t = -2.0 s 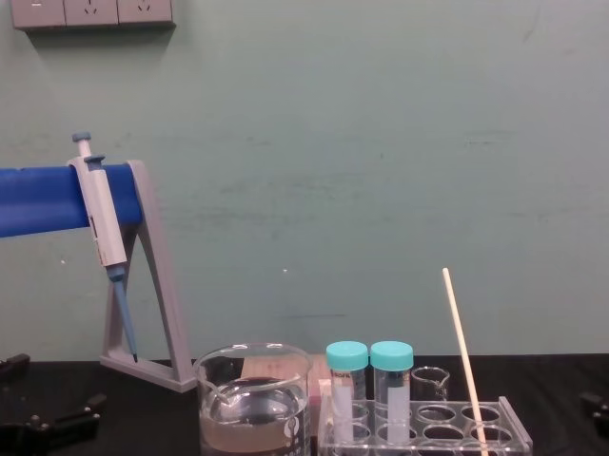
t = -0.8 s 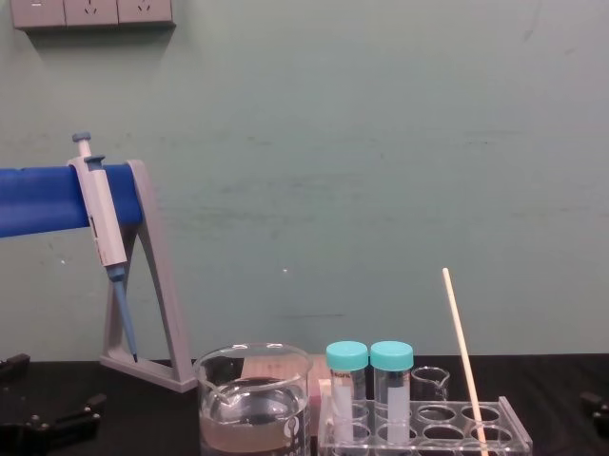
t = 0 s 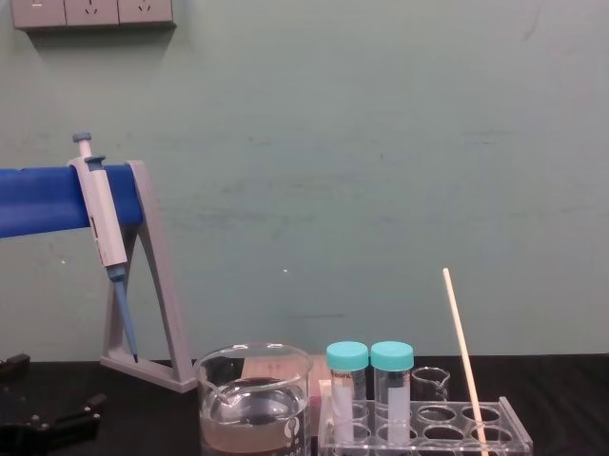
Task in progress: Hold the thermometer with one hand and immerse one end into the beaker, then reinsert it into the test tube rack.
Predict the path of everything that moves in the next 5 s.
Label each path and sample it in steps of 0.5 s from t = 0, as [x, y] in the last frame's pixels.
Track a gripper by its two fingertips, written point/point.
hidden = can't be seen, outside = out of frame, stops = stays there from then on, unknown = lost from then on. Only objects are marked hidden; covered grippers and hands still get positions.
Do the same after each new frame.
thin white rod thermometer: [470, 385] [470, 385] [470, 385] [470, 385] [470, 385] [470, 385] [469, 384] [465, 380] [475, 307] [473, 201] [392, 117]
right gripper: outside [590, 306]/[607, 308] [522, 288]/[577, 299] [464, 313]/[521, 321] [428, 327]/[485, 335] [423, 330]/[467, 337] [431, 333]/[452, 336] [440, 328]/[445, 327] [452, 258]/[458, 256] [456, 150]/[462, 150] [379, 50]/[386, 51]

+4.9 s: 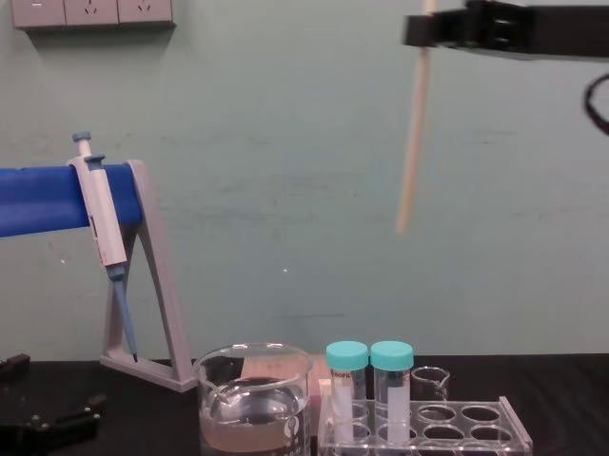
thin white rod thermometer: [419, 101] [286, 181] [273, 231] [260, 280] [251, 324] [255, 329] stops
right gripper: [406, 30]/[414, 31] [268, 128]/[275, 128] [255, 178]/[262, 177] [241, 228]/[249, 225] [232, 274]/[241, 270] stops

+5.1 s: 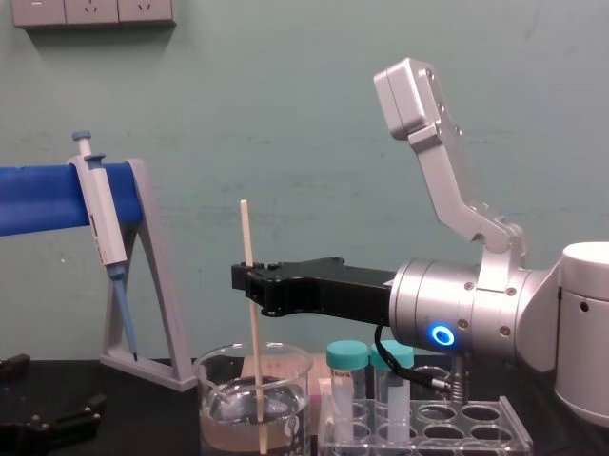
thin white rod thermometer: [254, 329] [254, 329] [254, 329] [254, 329] [254, 302] [255, 236] [331, 115] [445, 125] [475, 214] [486, 254] [475, 259]
right gripper: [235, 277]/[244, 274] [235, 277]/[244, 274] [235, 277]/[244, 274] [235, 277]/[244, 274] [236, 251]/[244, 248] [237, 186]/[245, 183] [315, 67]/[322, 67] [429, 80]/[436, 79] [455, 169]/[462, 166] [463, 208]/[471, 205] [454, 214]/[462, 211]

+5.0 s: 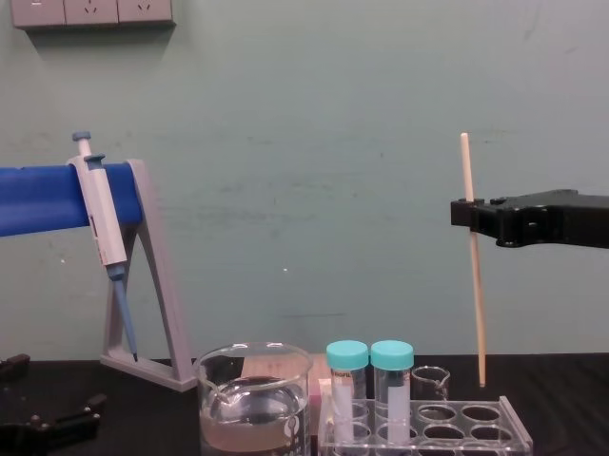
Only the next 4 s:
thin white rod thermometer: [475, 259] [475, 274] [475, 292] [469, 313] [469, 335] [473, 355] [470, 368] [463, 377] [459, 382]
right gripper: [454, 214]/[462, 211] [456, 228]/[463, 225] [456, 246]/[464, 243] [450, 269]/[458, 265] [449, 292]/[457, 287] [453, 312]/[460, 307] [462, 311]/[486, 303] [475, 298]/[526, 283] [483, 290]/[550, 271]

